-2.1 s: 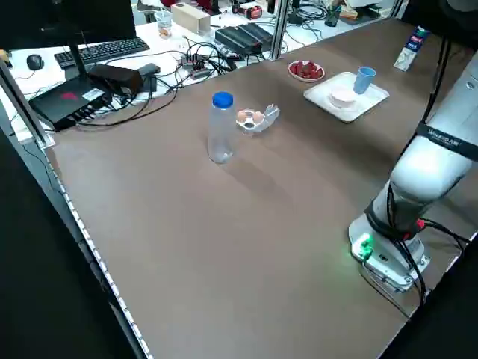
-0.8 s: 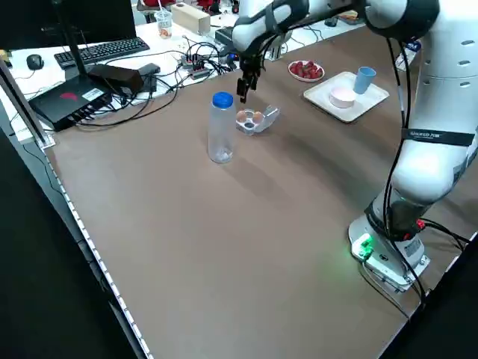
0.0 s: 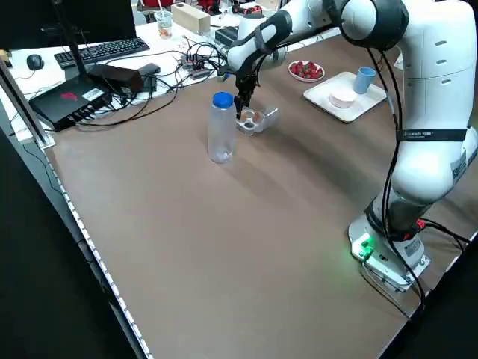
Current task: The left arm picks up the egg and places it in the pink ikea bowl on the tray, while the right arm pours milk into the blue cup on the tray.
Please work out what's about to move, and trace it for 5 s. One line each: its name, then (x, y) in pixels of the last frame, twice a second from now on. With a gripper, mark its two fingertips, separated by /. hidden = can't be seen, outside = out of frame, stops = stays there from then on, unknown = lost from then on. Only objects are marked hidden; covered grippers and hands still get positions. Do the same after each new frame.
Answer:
brown egg: (241, 117) (241, 117) (241, 116) (242, 116) (242, 116) (240, 111) (262, 94) (285, 83) (308, 86) (331, 89) (344, 92)
left gripper: (238, 119)/(247, 107) (239, 121)/(247, 111) (239, 121)/(246, 112) (239, 121)/(245, 111) (238, 120)/(244, 111) (237, 115)/(242, 106) (259, 97)/(264, 90) (283, 85)/(288, 79) (306, 88)/(311, 82) (330, 90)/(334, 85) (330, 81)/(336, 76)

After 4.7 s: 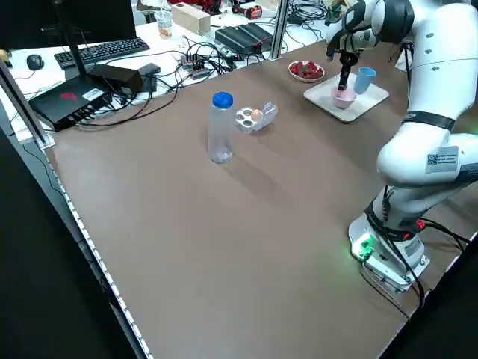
blue and white milk carton: (411, 49) (409, 49) (407, 49) (406, 46) (404, 41) (400, 36) (397, 32) (392, 38) (390, 41) (389, 42) (398, 31)
left gripper: (341, 91)/(344, 87) (321, 72)/(329, 67) (301, 53)/(313, 47) (284, 30)/(301, 28) (278, 25)/(297, 24) (276, 25)/(296, 23) (274, 25)/(294, 23) (274, 25)/(294, 23) (275, 25)/(296, 23) stops
right gripper: outside outside (398, 46)/(415, 51) (397, 43)/(415, 48) (396, 37)/(409, 44) (395, 31)/(403, 41) (393, 25)/(397, 38) (392, 29)/(398, 39) (392, 30)/(398, 41) (391, 31)/(397, 42) (395, 23)/(402, 34)

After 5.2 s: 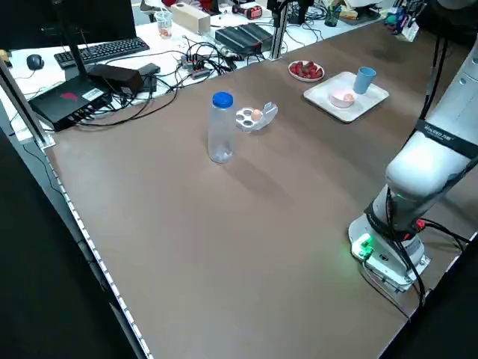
blue and white milk carton: (402, 25) (410, 28) (412, 35) (414, 42) (416, 46) (418, 48) stops
right gripper: (397, 19)/(404, 30) (401, 22)/(417, 29) (406, 29)/(420, 38) (410, 36)/(423, 45) (412, 39)/(425, 49) (414, 41)/(427, 51) (416, 41)/(429, 51) (416, 41)/(429, 52) (416, 41)/(429, 52) (416, 41)/(429, 52) (415, 37)/(433, 49)

